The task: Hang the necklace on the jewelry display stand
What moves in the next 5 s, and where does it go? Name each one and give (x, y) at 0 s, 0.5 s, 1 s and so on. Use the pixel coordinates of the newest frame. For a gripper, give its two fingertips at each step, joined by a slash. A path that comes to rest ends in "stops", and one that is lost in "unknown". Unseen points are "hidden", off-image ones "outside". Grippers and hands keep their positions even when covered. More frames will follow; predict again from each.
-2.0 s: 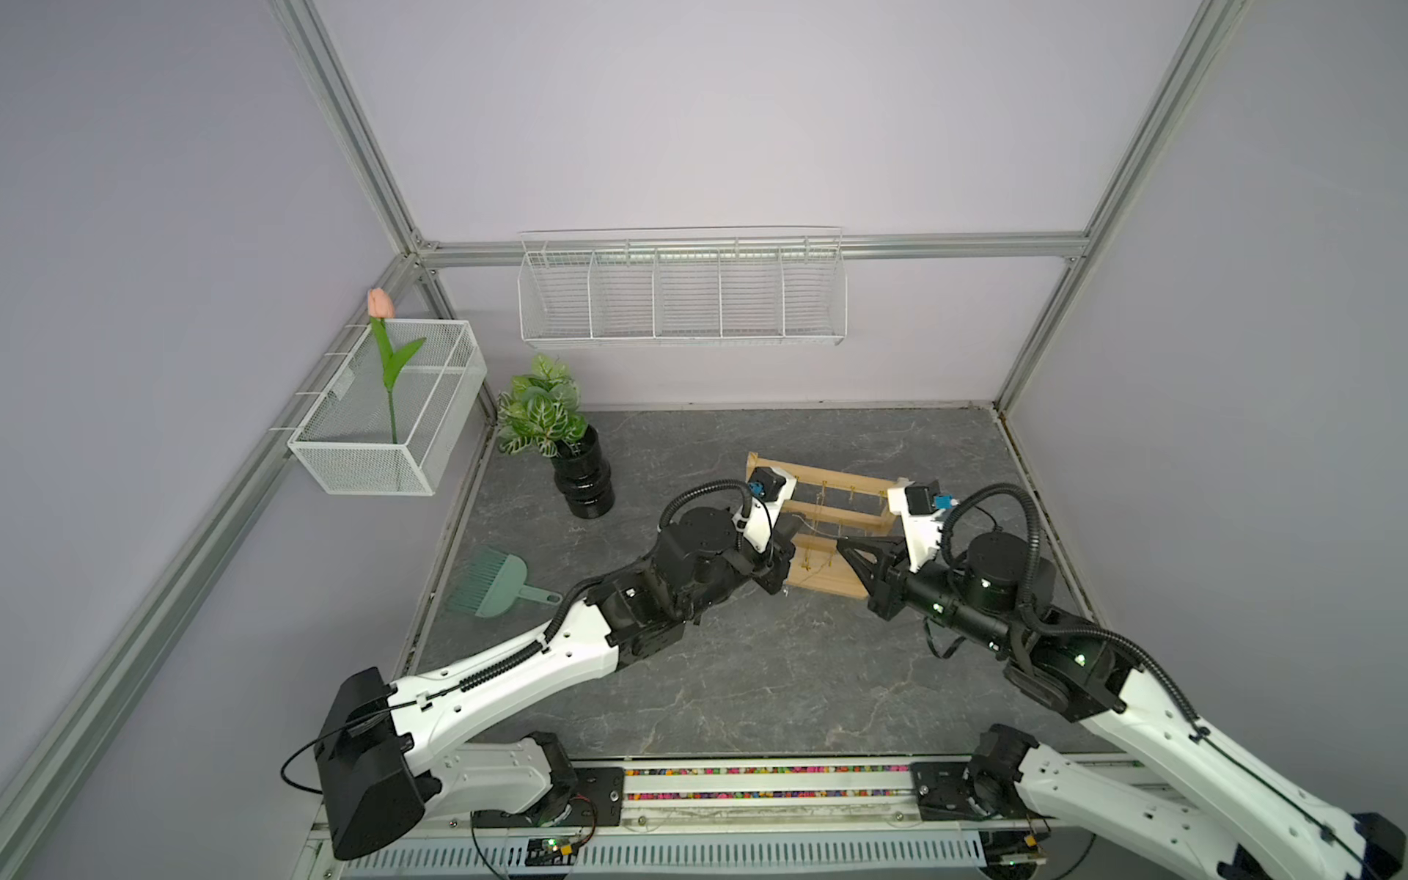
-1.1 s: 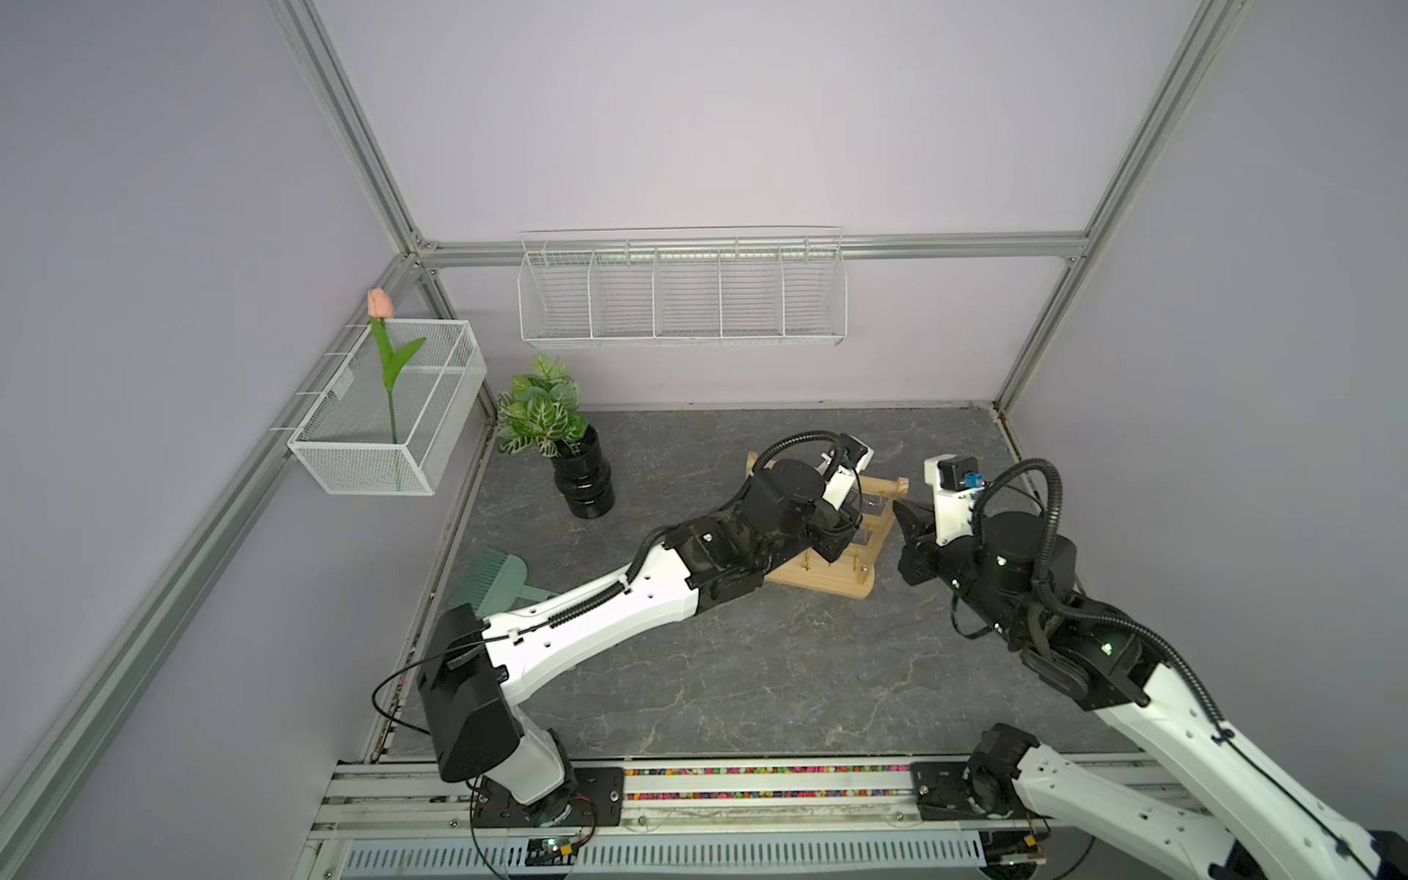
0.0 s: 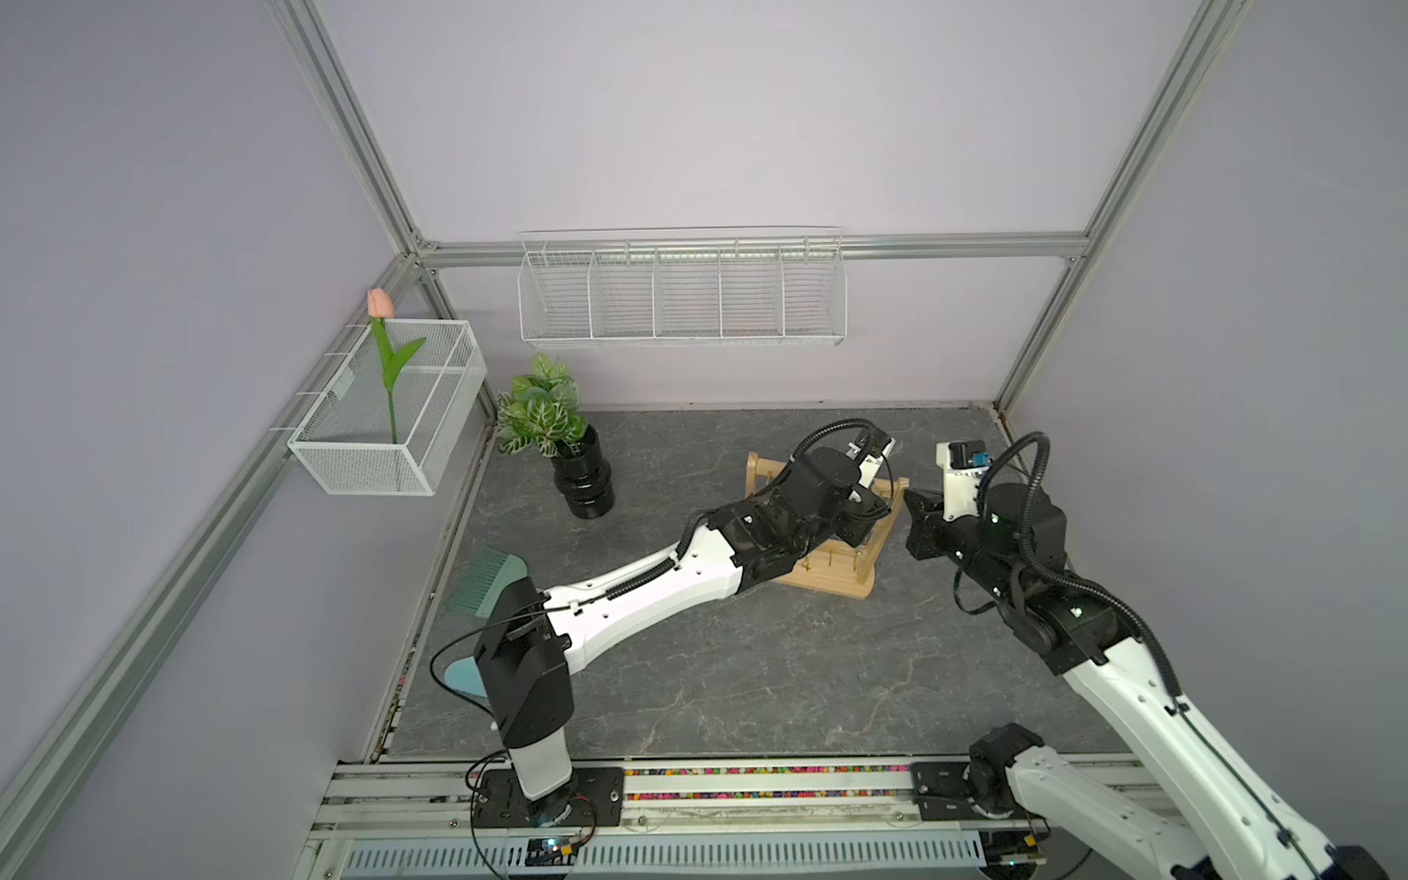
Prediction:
thin chain necklace: (893, 502) (888, 509) (881, 513) (873, 517) (866, 521) (865, 519) (865, 515) (865, 515) (865, 515) (857, 515) (848, 515)
robot's left gripper: (872, 485)/(872, 485) (865, 482)/(879, 493) (857, 485)/(876, 499) (841, 464)/(866, 478) (814, 552)/(831, 561) (846, 546)/(861, 552) (858, 544)/(870, 548) (862, 541)/(872, 543) (873, 545)/(873, 545) (871, 551)/(871, 551) (858, 546)/(859, 546)
robot's right gripper: (905, 493)/(907, 492) (897, 499)/(899, 499) (894, 505)/(895, 505) (893, 507)/(894, 507) (892, 509)/(893, 508) (891, 512)/(892, 512) stops

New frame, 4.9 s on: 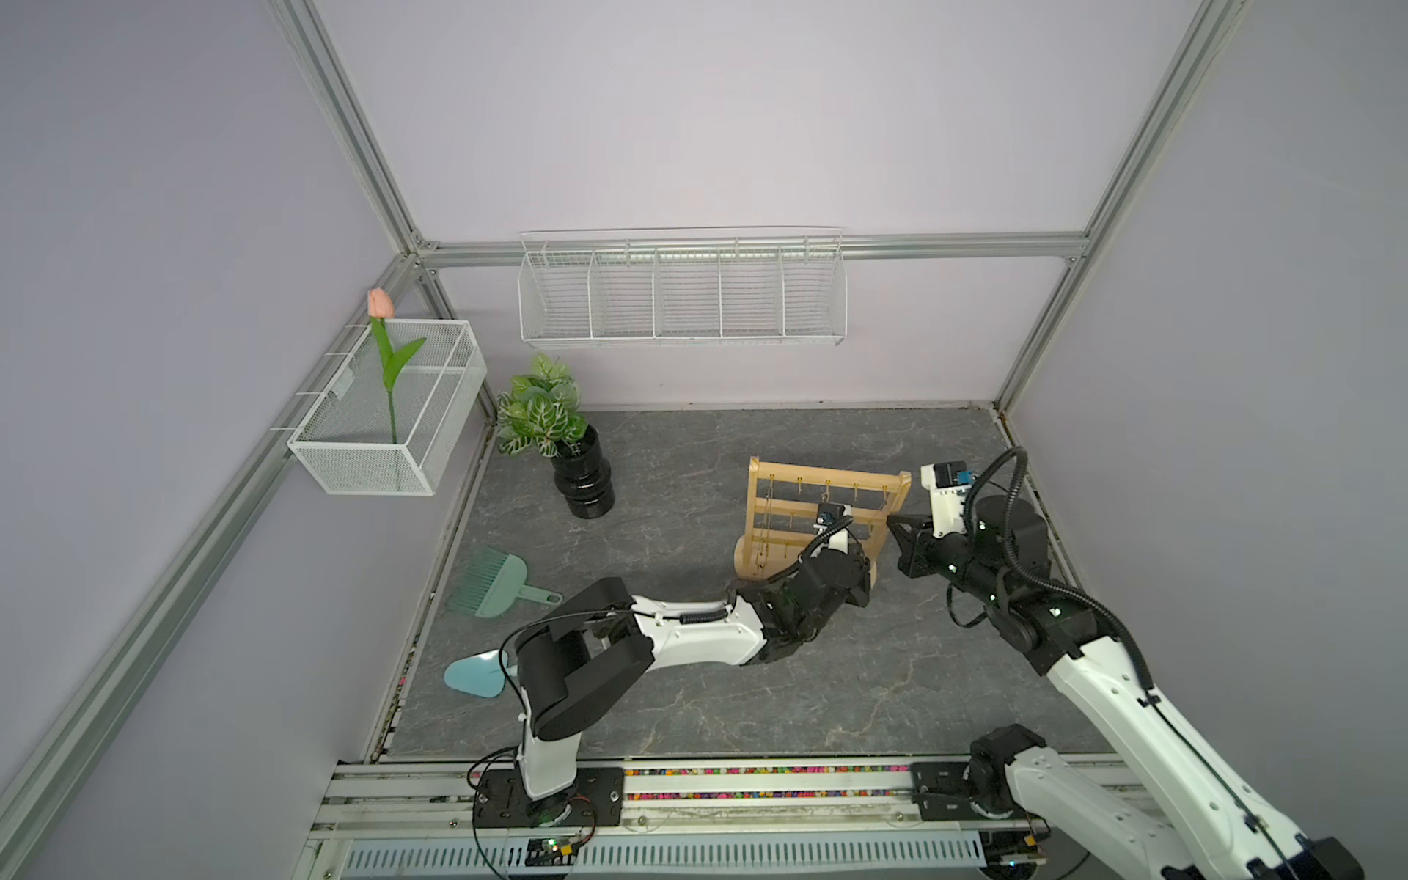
thin chain necklace: (849, 515) (845, 515) (840, 515) (833, 515) (825, 517) stops
robot's left gripper: (860, 549)/(860, 549) (861, 541)/(861, 541) (861, 538)/(861, 538) (850, 543)/(858, 545) (845, 549)/(865, 553) (851, 562)/(878, 568) (703, 524)/(765, 522) (495, 539)/(555, 514) (527, 542)/(582, 530) (535, 529)/(588, 520) (535, 528)/(588, 518)
robot's right gripper: (888, 519)/(890, 519) (887, 520)/(888, 520) (884, 516)/(886, 516) (881, 523)/(887, 523) (880, 530)/(895, 528) (888, 548)/(926, 545) (908, 553)/(961, 557) (955, 540)/(1007, 555) (939, 535)/(987, 545) (931, 526)/(979, 532) (926, 513)/(973, 516)

